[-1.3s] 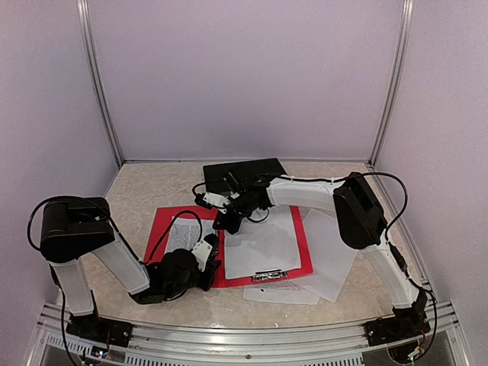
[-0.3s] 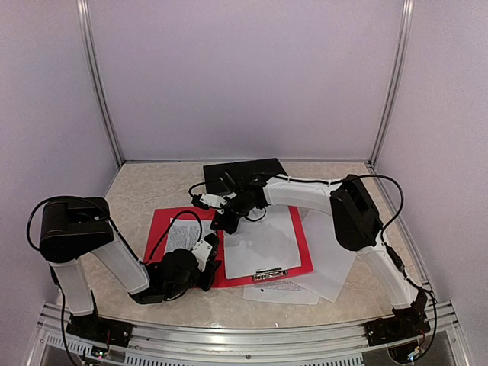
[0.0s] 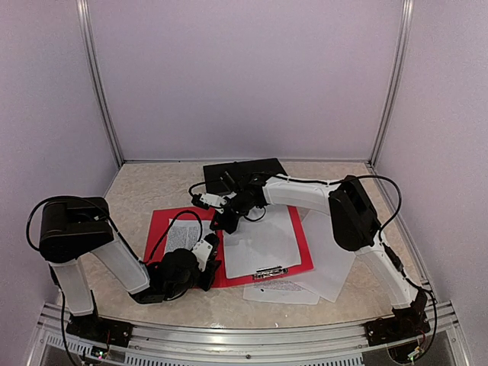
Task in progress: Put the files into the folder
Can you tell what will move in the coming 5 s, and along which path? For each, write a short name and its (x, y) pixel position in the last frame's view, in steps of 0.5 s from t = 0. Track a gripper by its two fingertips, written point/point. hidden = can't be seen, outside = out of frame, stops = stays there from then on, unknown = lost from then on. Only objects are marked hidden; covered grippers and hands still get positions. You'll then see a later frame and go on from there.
red folder: (227, 245) (227, 245) (227, 245) (227, 245) (235, 247) stops
robot's left gripper: (215, 259)/(220, 263) (216, 259)/(220, 263) (216, 259)/(220, 263) (216, 259)/(221, 263) (218, 261)/(223, 265) (221, 252)/(230, 259) (207, 242)/(221, 250) (203, 244)/(223, 254) (212, 242)/(230, 252) (216, 245)/(226, 250) (217, 245)/(225, 250)
robot's right gripper: (213, 230)/(213, 230) (211, 231)/(211, 231) (212, 232)/(212, 232) (216, 230)/(216, 230) (228, 231)/(228, 231) stops

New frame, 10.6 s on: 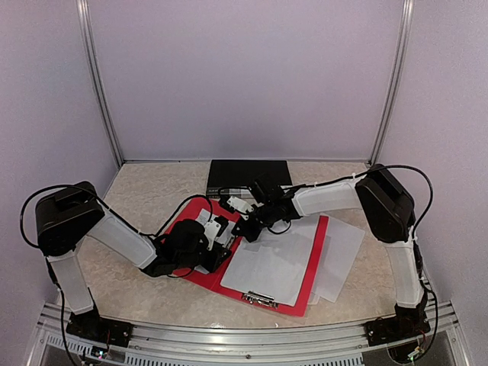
red folder: (240, 254) (240, 253) (239, 253) (238, 251) (236, 248) (234, 246) (234, 246) (237, 244) (230, 242) (216, 237) (192, 235)
robot's left gripper: (221, 247)/(229, 252) (222, 248)/(229, 253) (221, 247)/(228, 251) (219, 246)/(227, 250) (220, 238)/(234, 245) (202, 217)/(231, 227) (147, 204)/(173, 196) (165, 231)/(183, 218) (165, 229)/(180, 216) (160, 233)/(174, 221) (156, 237)/(171, 225)
robot's right gripper: (236, 234)/(236, 234) (237, 235)/(237, 235) (240, 240)/(242, 238) (239, 237)/(246, 231) (249, 208)/(257, 201) (288, 230)/(304, 225) (304, 231)/(329, 231) (301, 232)/(320, 236) (298, 227)/(313, 231) (266, 201)/(281, 205) (208, 187)/(228, 189)

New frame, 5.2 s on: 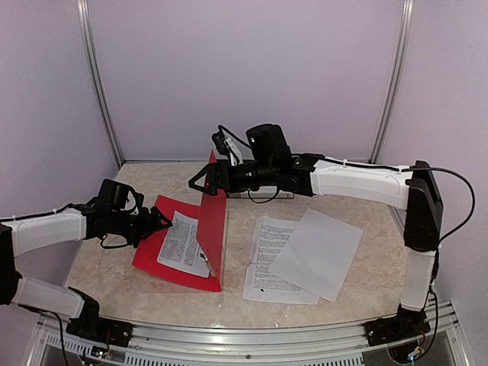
red folder: (183, 235) (199, 246) (211, 252) (211, 251) (204, 253) (186, 257) (169, 259) stops
robot's left gripper: (154, 236)/(171, 223) (136, 226)/(154, 211) (131, 228)/(150, 213) (142, 227)/(163, 214) (144, 229)/(166, 216) (142, 228)/(164, 215) (146, 217)/(170, 205) (150, 220)/(174, 208) (156, 219)/(179, 207) (159, 222)/(182, 210) (194, 240)/(221, 250)
robot's right gripper: (190, 184)/(211, 184) (180, 204)/(198, 204) (180, 223)/(199, 224) (228, 223)/(251, 220) (230, 248)/(249, 242) (200, 256)/(218, 249) (216, 228)/(239, 220) (275, 175)/(297, 177) (282, 182)/(295, 187) (279, 182)/(287, 186) (278, 183)/(280, 185)

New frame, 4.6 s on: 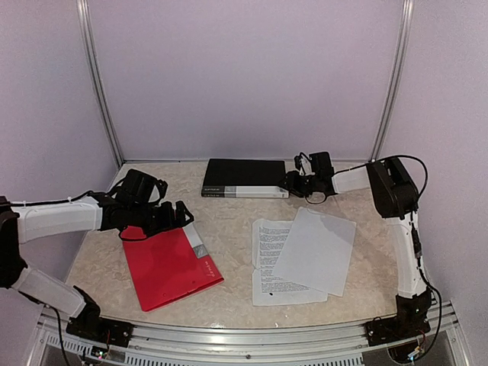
red folder: (169, 259) (169, 259) (169, 259) (153, 246) (137, 227) (133, 221) stops
black folder: (246, 178) (243, 175) (245, 176) (251, 177) (246, 172) (236, 174) (221, 187) (218, 217) (207, 227) (196, 237) (194, 237)
robot's left gripper: (168, 226)/(192, 218) (198, 245)/(225, 260) (193, 264)/(214, 289) (168, 250)/(186, 275) (140, 228)/(161, 249) (149, 230)/(172, 250) (138, 195)/(168, 192) (132, 197)/(155, 177) (118, 219)/(142, 199) (123, 226)/(147, 210) (143, 223)/(168, 209)
robot's right gripper: (278, 183)/(285, 188) (278, 184)/(278, 184) (280, 185)/(280, 185) (285, 187)/(285, 187) (278, 180)/(278, 180) (268, 184)/(268, 184) (251, 207)/(251, 207) (224, 249)/(224, 248) (207, 278)/(210, 268) (203, 299)/(209, 278) (205, 279)/(217, 258)

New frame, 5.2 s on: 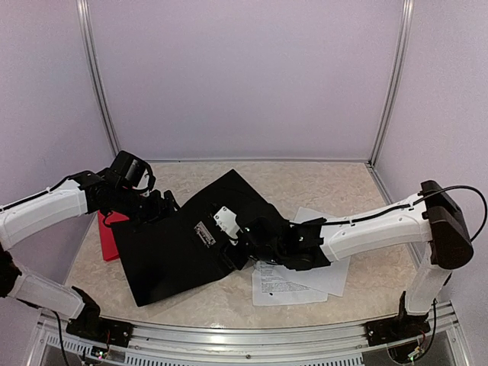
black folder: (194, 239) (194, 239) (194, 240) (197, 245) (201, 256) (201, 257) (201, 258) (205, 259) (216, 263) (223, 261) (218, 254)
blank white sheet: (316, 251) (316, 251) (316, 251) (316, 251) (316, 251) (316, 251) (316, 251) (315, 243) (316, 233) (318, 226) (318, 226)
printed text sheet: (287, 263) (287, 263) (287, 263) (287, 263) (287, 263) (287, 263) (287, 263) (287, 255) (291, 245) (295, 239) (295, 239)
robot's left gripper: (157, 224)/(182, 212) (180, 220)/(201, 210) (193, 222)/(210, 213) (203, 229)/(216, 221) (207, 238)/(220, 230) (208, 240)/(221, 233) (207, 240)/(221, 233) (207, 241)/(221, 234) (212, 245)/(226, 239) (212, 244)/(228, 237) (210, 238)/(226, 232)
robot's right gripper: (211, 248)/(225, 233) (218, 236)/(229, 229) (225, 256)/(232, 253) (234, 261)/(240, 258) (247, 268)/(254, 266) (265, 272)/(273, 269) (277, 288)/(285, 285) (269, 279)/(277, 276) (282, 262)/(291, 260) (280, 244)/(289, 241) (278, 243)/(290, 240)

